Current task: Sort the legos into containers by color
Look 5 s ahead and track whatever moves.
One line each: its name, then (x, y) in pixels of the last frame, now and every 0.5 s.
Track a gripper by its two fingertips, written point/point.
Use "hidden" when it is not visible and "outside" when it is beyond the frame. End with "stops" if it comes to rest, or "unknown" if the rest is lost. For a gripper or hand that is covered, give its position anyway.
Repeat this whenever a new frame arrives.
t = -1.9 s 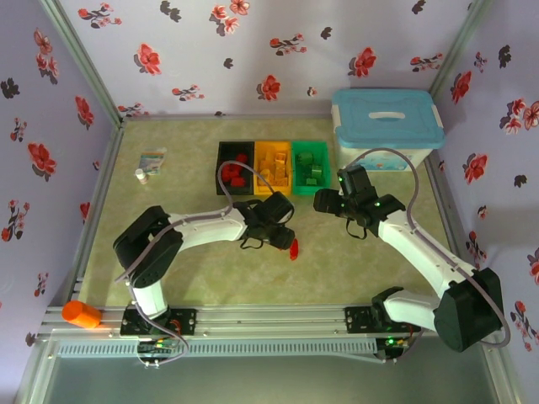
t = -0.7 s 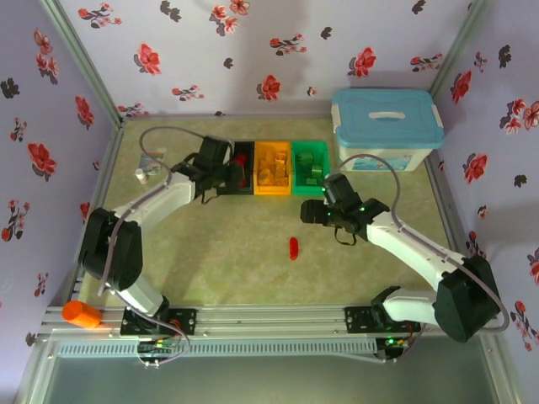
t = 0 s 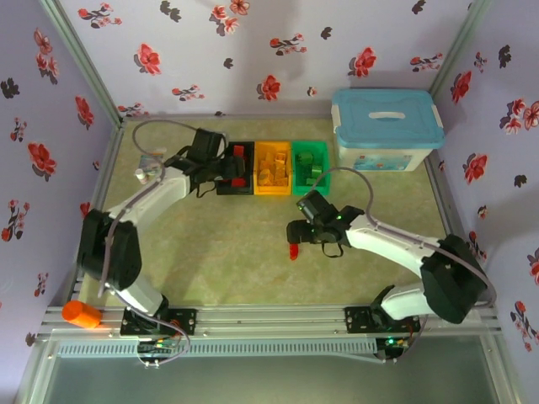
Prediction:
red rounded lego brick: (294, 248) (291, 246) (257, 205) (240, 172) (237, 172) stops
robot's left gripper: (223, 167)/(239, 166) (206, 185)/(222, 183) (193, 213)/(209, 209) (186, 225)/(203, 222) (183, 227)/(203, 223) (166, 222)/(193, 216) (142, 217)/(176, 209) (130, 220)/(165, 212) (117, 229)/(150, 215) (124, 229)/(157, 217) (123, 228)/(156, 215)
robot's right gripper: (294, 234)/(318, 232) (289, 249)/(299, 247) (253, 202)/(259, 200) (235, 164)/(257, 159) (256, 176)/(281, 169) (309, 175)/(341, 171) (365, 197)/(400, 202) (370, 204)/(404, 211) (376, 214)/(410, 223) (373, 216)/(406, 225) (378, 210)/(410, 222)

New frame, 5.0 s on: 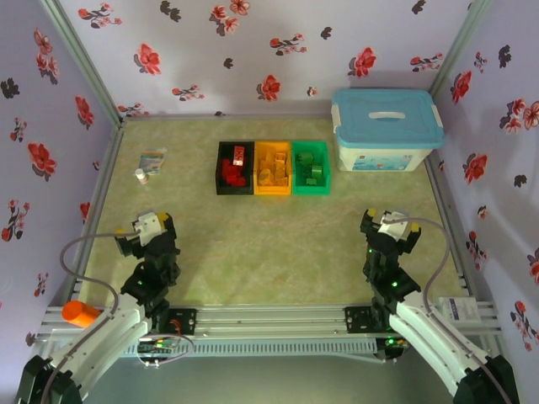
robot's left gripper: (123, 228)/(155, 215) (121, 226)/(153, 212) (123, 223)/(155, 209) (121, 223)/(152, 208) (121, 222)/(152, 208) (121, 219)/(152, 205) (132, 214)/(163, 204) (131, 208)/(162, 198) (138, 201)/(169, 194) (149, 196)/(179, 194) (149, 193)/(179, 191)
robot's right gripper: (378, 210)/(410, 222) (379, 209)/(410, 221) (371, 201)/(402, 211) (371, 196)/(401, 206) (379, 195)/(409, 208) (367, 192)/(398, 200) (365, 192)/(395, 198) (365, 192)/(395, 198) (365, 192)/(395, 198) (365, 190)/(396, 197) (373, 181)/(401, 190)

